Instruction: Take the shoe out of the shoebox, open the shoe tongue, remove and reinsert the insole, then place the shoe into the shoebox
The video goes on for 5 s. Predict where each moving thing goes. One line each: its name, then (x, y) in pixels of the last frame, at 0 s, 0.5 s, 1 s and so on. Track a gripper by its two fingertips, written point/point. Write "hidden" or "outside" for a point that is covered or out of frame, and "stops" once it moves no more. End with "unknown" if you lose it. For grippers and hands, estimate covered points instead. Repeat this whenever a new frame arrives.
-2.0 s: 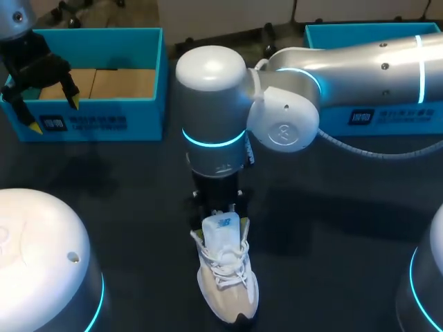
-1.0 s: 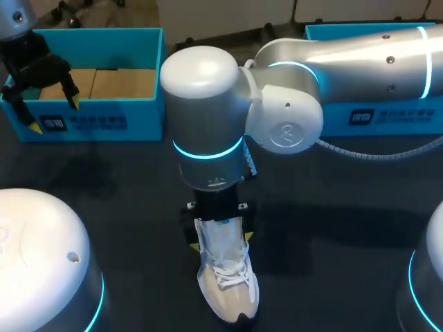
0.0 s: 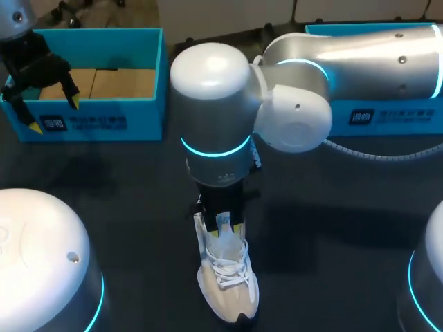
white and beige sneaker: (226, 257) (226, 257) (226, 257) (226, 257) (226, 257) (226, 257) (226, 257) (226, 257) (226, 257) (225, 254) (227, 232)
robot's right gripper: (218, 234)/(231, 231) (218, 230)/(230, 226) (216, 229)/(227, 226) (216, 217)/(236, 199) (217, 218)/(230, 185) (216, 210)/(213, 175) (213, 207)/(207, 173) (219, 206)/(211, 175) (217, 212)/(212, 183) (213, 202)/(212, 194) (225, 176)/(225, 171)

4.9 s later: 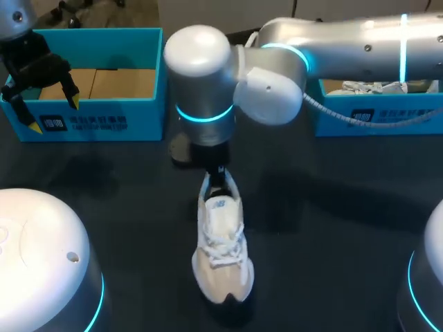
white and beige sneaker: (222, 241) (246, 196) (270, 168) (305, 131) (337, 101) (364, 73) (397, 40) (407, 15) (411, 6) (412, 2) (407, 1)
robot's right gripper: (220, 183)/(219, 179) (242, 137)/(241, 133) (251, 131)/(251, 126) (289, 79)/(287, 74) (335, 34)/(334, 29) (348, 27)/(347, 23) outside outside outside outside outside

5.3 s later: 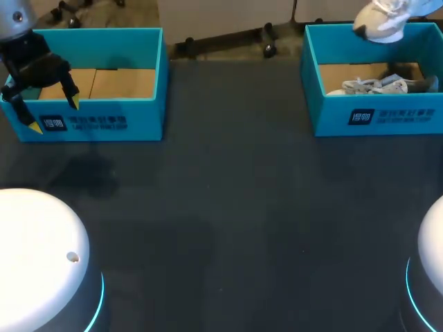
white and beige sneaker: (399, 1) (383, 4) (380, 20) (378, 26) (380, 30) (382, 35) (378, 42) (378, 48) (375, 55) (374, 60) (373, 63)
robot's right gripper: outside outside (435, 7)/(440, 5) (435, 12)/(441, 10) (437, 21)/(442, 19) (436, 25)/(441, 24) (431, 35)/(436, 33) (430, 44)/(435, 43) (425, 52)/(430, 51) (422, 60)/(427, 59) (420, 67)/(424, 66)

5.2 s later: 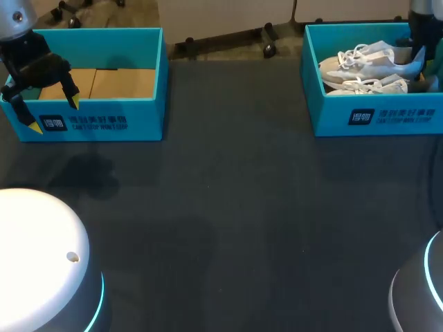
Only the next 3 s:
robot's left gripper: (73, 110)/(42, 132) (73, 110)/(42, 132) (73, 110)/(42, 132) (73, 110)/(42, 132) (73, 110)/(42, 132) (73, 110)/(42, 132) (58, 97)/(35, 121)
robot's right gripper: (419, 68)/(424, 68) (414, 69)/(425, 67) (405, 62)/(429, 58) (401, 40)/(434, 38) (400, 29)/(437, 30) (396, 44)/(436, 46) (394, 54)/(434, 57)

